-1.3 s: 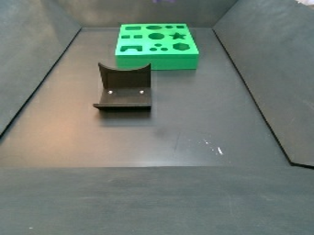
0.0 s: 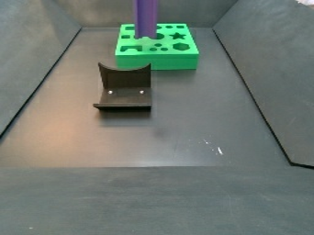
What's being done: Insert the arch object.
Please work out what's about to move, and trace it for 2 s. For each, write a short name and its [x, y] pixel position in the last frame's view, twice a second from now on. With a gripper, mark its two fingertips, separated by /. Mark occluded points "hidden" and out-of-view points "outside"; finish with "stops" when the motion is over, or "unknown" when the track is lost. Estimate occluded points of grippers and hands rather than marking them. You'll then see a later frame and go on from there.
purple arch peg: [146, 18] [136, 22] [129, 25] [128, 27] [128, 32]
robot gripper: outside outside [112, 9]/[141, 9] [113, 16]/[141, 16] [114, 25]/[141, 25]

